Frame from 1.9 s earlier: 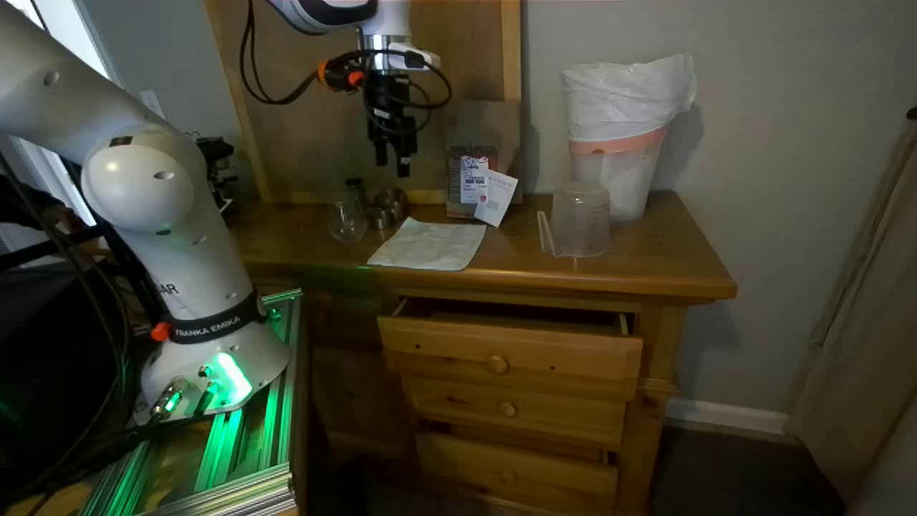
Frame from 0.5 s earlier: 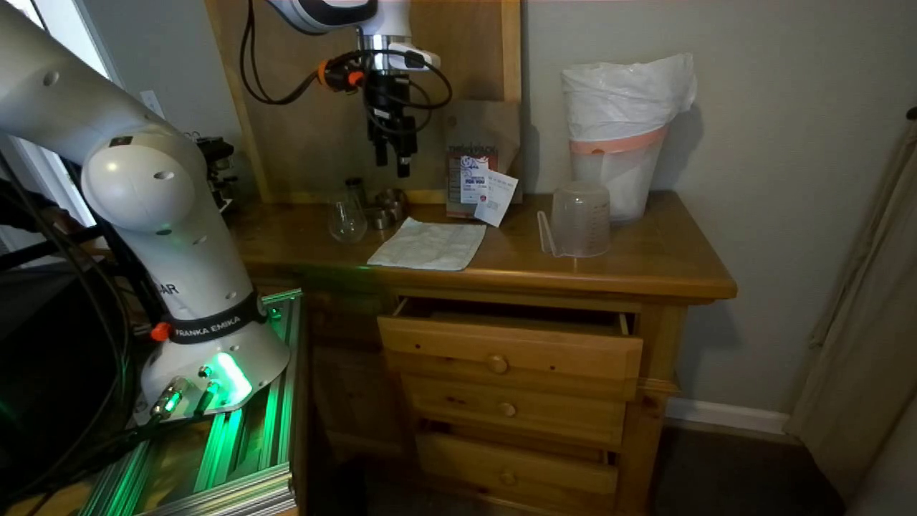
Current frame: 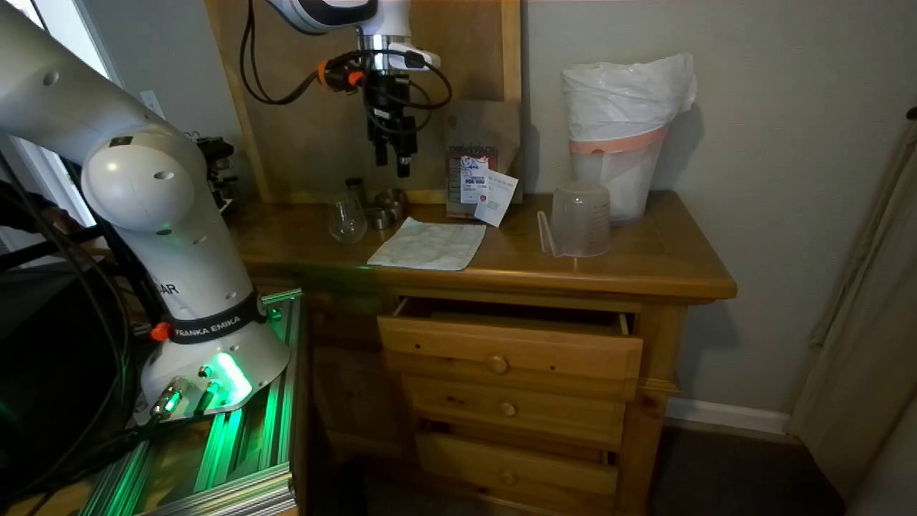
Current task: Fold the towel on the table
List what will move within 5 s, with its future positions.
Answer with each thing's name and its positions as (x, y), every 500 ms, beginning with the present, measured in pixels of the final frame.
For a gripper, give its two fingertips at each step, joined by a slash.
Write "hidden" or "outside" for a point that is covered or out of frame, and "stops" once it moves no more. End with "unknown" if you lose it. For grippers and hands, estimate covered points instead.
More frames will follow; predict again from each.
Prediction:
gripper: (404, 176)/(385, 167) (399, 170)/(378, 163) (395, 169)/(373, 163) (376, 162)/(356, 160) (379, 162)/(359, 160) (381, 169)/(363, 168) (404, 187)/(388, 187) (415, 200)/(399, 200) (414, 214)/(401, 213) (416, 216)/(403, 215) (414, 220)/(409, 219)

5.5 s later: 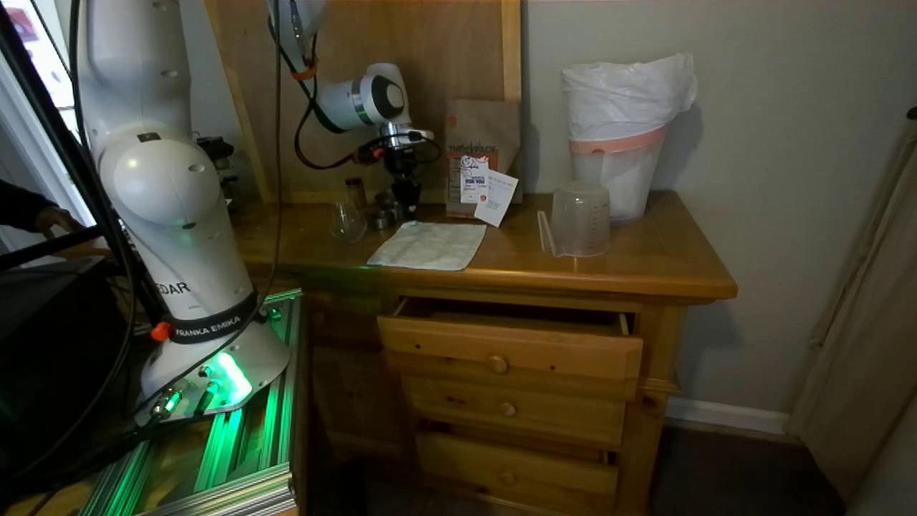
gripper: (413, 220)/(413, 220) (425, 212)/(424, 212) (435, 205)/(435, 205) (439, 216)/(439, 216) (435, 226)/(435, 226) (439, 226)/(439, 226) (445, 235)/(445, 235) (446, 240)/(446, 240) stops

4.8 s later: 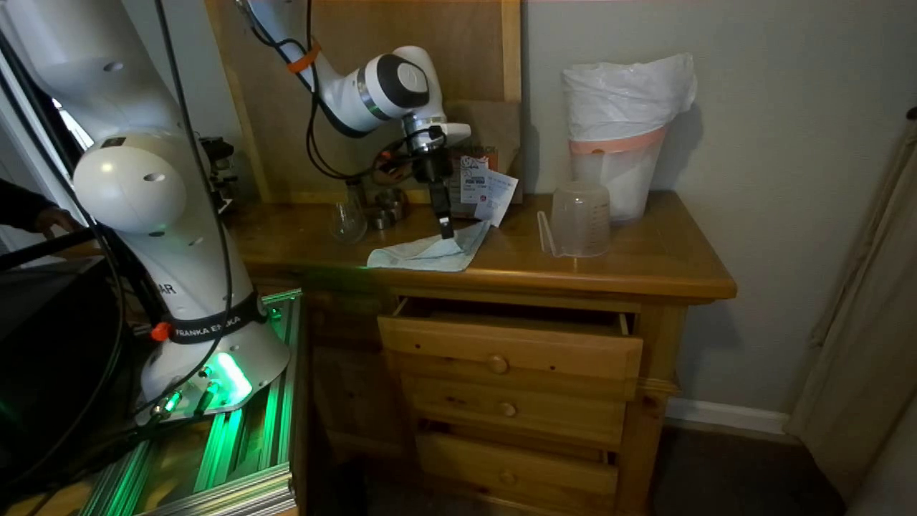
gripper: (450, 237)/(451, 236) (454, 241)/(454, 241) (458, 232)/(458, 231) (463, 203)/(459, 199) (471, 207)/(461, 201) (474, 208)/(463, 202) (483, 217)/(471, 208) (485, 222)/(473, 212) stops

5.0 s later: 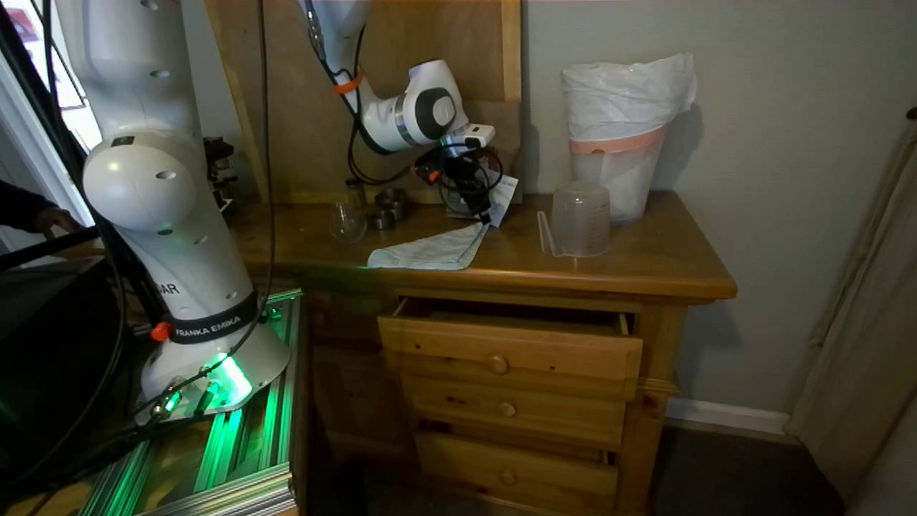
white towel: (433, 251) (434, 250) (435, 249) (439, 246) (455, 238) (461, 235) (457, 238) (449, 241) (443, 242) (438, 244) (434, 245)
gripper: (487, 222)/(476, 214) (487, 224)/(484, 222) (487, 225)/(486, 225) (491, 215)/(490, 214) (496, 191)/(496, 190) (492, 183)/(492, 182) (468, 195)/(468, 194) (443, 207)/(442, 207) (431, 217)/(431, 217) (421, 225)/(420, 225) (414, 231)/(412, 230)

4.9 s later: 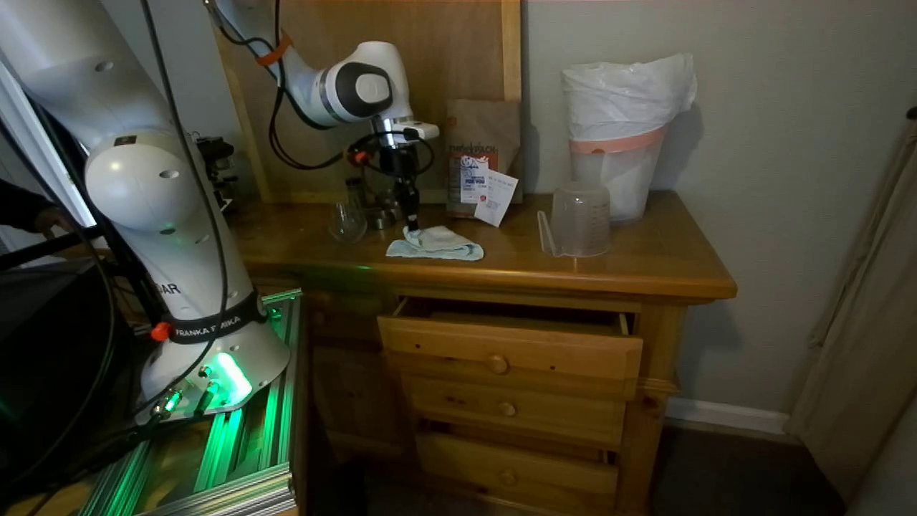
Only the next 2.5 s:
gripper: (415, 230)/(414, 229) (412, 233)/(406, 228) (410, 228)/(400, 219) (414, 207)/(404, 199) (414, 174)/(407, 165) (413, 164)/(405, 156)

